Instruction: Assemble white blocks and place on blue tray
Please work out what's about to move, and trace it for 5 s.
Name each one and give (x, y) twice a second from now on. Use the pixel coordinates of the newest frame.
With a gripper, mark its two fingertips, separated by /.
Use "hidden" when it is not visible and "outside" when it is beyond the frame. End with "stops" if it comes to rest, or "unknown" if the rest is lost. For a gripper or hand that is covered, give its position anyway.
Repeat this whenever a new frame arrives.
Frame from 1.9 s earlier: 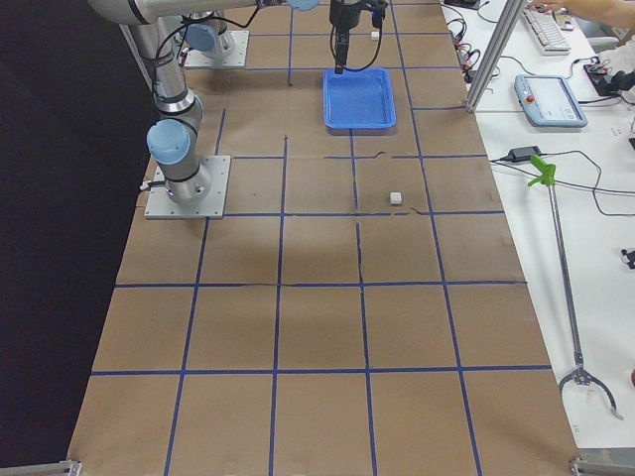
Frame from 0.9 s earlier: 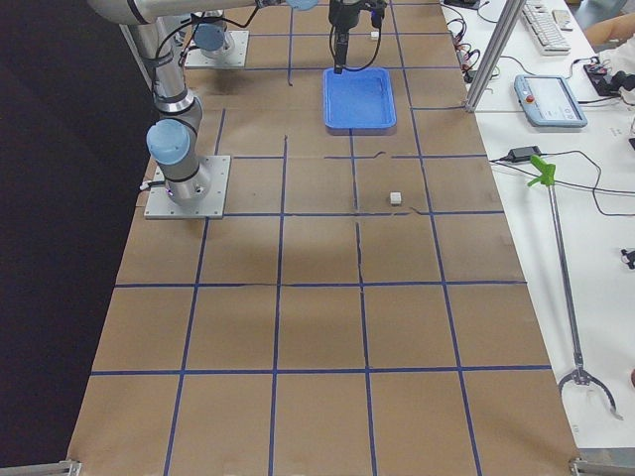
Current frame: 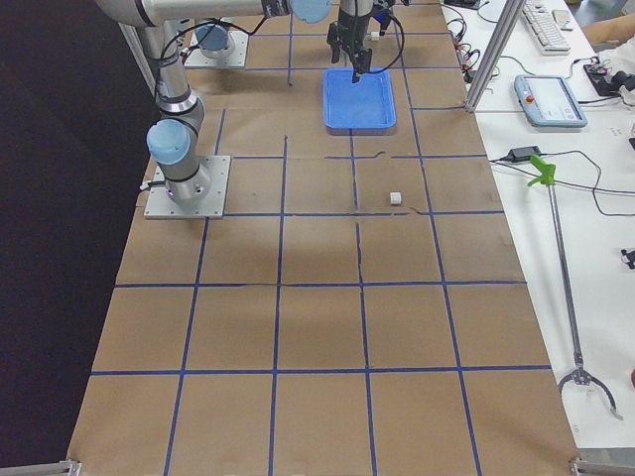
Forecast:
white block: (375, 36) hidden hidden hidden hidden (370, 45) (360, 65) (353, 80) (354, 86) (354, 93) (354, 97)
right gripper: (355, 82)/(334, 62) (380, 115)/(353, 106) (405, 147)/(371, 149) (408, 168)/(377, 170) (408, 187)/(381, 189) (407, 198)/(385, 198) (402, 198)/(388, 198) (399, 194)/(389, 194) (396, 184)/(386, 184) (393, 174)/(383, 174) (389, 162)/(380, 162)
left gripper: outside outside (375, 39)/(376, 30) (375, 38)/(376, 31) (374, 38)/(375, 32) (368, 47)/(371, 43) (356, 67)/(362, 63) (348, 81)/(358, 78) (348, 87)/(359, 85) stops

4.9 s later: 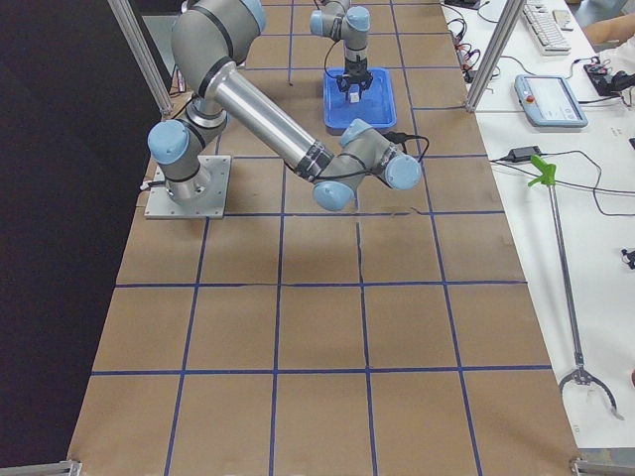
right gripper: (391, 167)/(381, 167) (385, 149)/(375, 149) (380, 132)/(370, 132) (374, 119)/(364, 119) (369, 111)/(360, 111) (364, 102)/(355, 102) (361, 97)/(352, 97) stops
left gripper: (348, 96)/(360, 96) (339, 67)/(357, 66) (330, 38)/(354, 37) outside outside outside outside outside outside outside outside

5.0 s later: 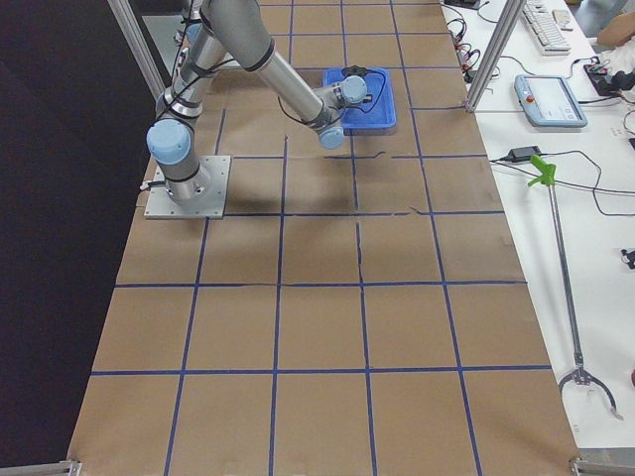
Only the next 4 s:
right gripper: (358, 97)/(349, 97) (358, 97)/(349, 97) (358, 97)/(349, 97) (359, 98)/(349, 97) (364, 102)/(347, 99) (368, 105)/(346, 100) (364, 105)/(343, 96) (350, 99)/(339, 87) (335, 92)/(334, 78)

